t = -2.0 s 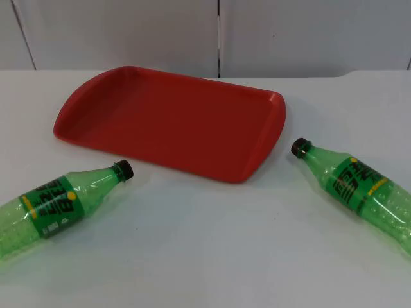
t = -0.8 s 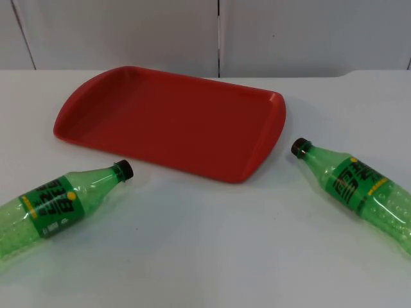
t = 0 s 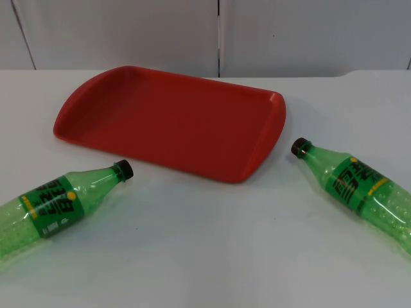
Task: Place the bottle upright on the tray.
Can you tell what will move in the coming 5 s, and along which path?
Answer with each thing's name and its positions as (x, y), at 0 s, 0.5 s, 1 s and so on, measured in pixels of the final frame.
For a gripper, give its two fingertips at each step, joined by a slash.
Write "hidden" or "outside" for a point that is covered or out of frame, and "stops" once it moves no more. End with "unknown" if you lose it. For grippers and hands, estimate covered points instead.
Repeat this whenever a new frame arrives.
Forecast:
green plastic soda bottle: (50, 209) (50, 209) (50, 209) (50, 209) (50, 209) (50, 209) (50, 209) (48, 206) (44, 203) (44, 128) (29, 64)
robot's left gripper: outside outside outside/(30, 156) (26, 145)/(51, 180) (45, 179)/(66, 211) (52, 187)/(74, 219) (49, 192)/(71, 225) (45, 194)/(68, 226) (50, 202)/(63, 218) (52, 136)/(71, 151) outside

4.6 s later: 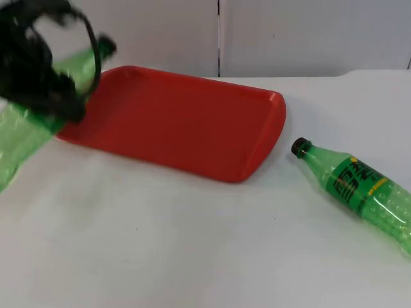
green plastic soda bottle: (44, 109) (26, 53) (12, 8) hidden hidden hidden hidden (75, 9) (96, 16) (117, 30) (127, 53)
robot's left gripper: (53, 95)/(75, 108) outside outside outside outside outside outside outside outside outside (124, 29)/(144, 35)

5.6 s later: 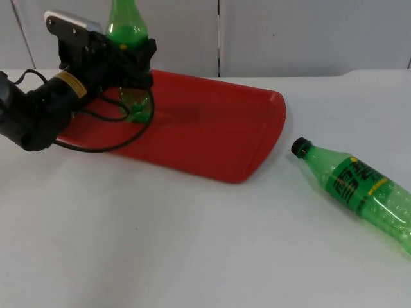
robot's left gripper: (131, 36)/(153, 45) (128, 36)/(158, 48) (126, 36)/(163, 53) (114, 54)/(151, 71) (101, 78)/(137, 95) (72, 64)/(113, 82) outside outside outside outside outside

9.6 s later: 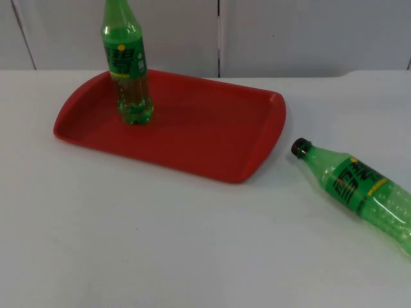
green plastic soda bottle: (363, 191) (363, 191) (363, 191) (363, 191) (363, 191) (363, 191) (363, 191) (363, 191) (363, 191) (365, 191) (366, 164)
robot's right gripper: outside outside outside outside outside outside (362, 159)/(398, 138) (333, 167)/(366, 148) (321, 180)/(353, 162) (332, 199)/(357, 184) (333, 171)/(354, 158)

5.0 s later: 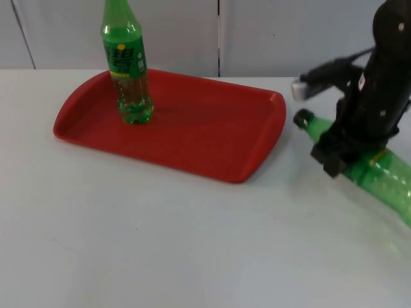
green plastic soda bottle: (366, 164) (363, 40) (325, 21) (298, 21) (274, 27) (248, 34) (229, 46) (225, 58) (226, 61) stops
robot's right gripper: (333, 171)/(354, 158) (318, 11)/(345, 2) outside outside outside outside (208, 19)/(232, 12) (205, 40)/(229, 32) (211, 44)/(234, 37) (210, 44)/(234, 37) (200, 50)/(243, 39)

